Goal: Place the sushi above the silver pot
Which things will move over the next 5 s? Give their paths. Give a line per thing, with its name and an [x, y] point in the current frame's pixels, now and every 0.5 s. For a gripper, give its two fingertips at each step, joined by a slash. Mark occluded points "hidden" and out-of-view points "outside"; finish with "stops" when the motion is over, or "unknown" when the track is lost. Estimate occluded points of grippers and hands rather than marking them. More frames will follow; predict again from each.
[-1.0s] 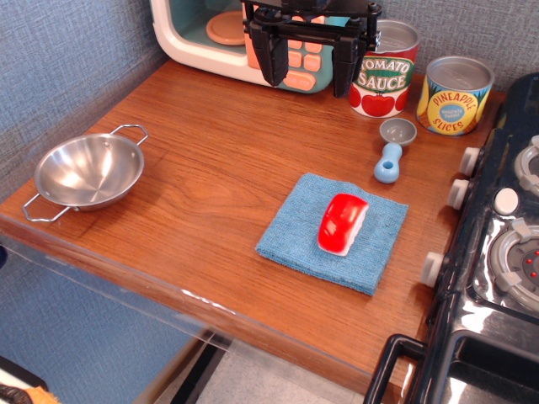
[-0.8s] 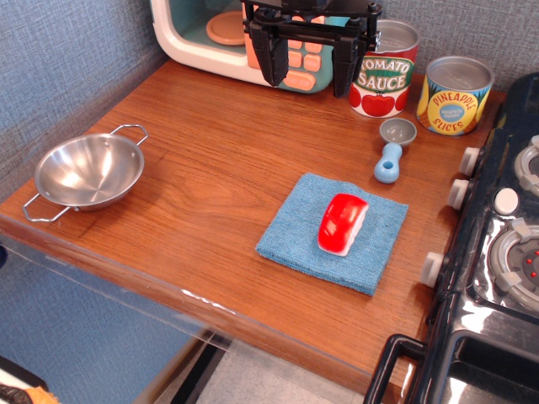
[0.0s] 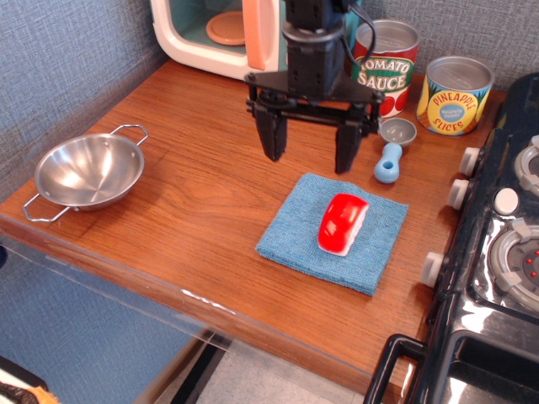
red and white toy sushi: [343, 224] [343, 224] [345, 225] [347, 202] [322, 164] [254, 105] [205, 90] [182, 93] [173, 101] stops
black robot gripper: [275, 160]/[341, 173] [301, 204]/[367, 223] [315, 236]/[379, 261] [320, 217]/[373, 233] [297, 182]/[341, 191] [234, 123]/[271, 129] [187, 106]/[220, 113] [164, 109]/[195, 115] [155, 117]/[185, 122] [167, 109]/[205, 118] [190, 93]/[234, 106]

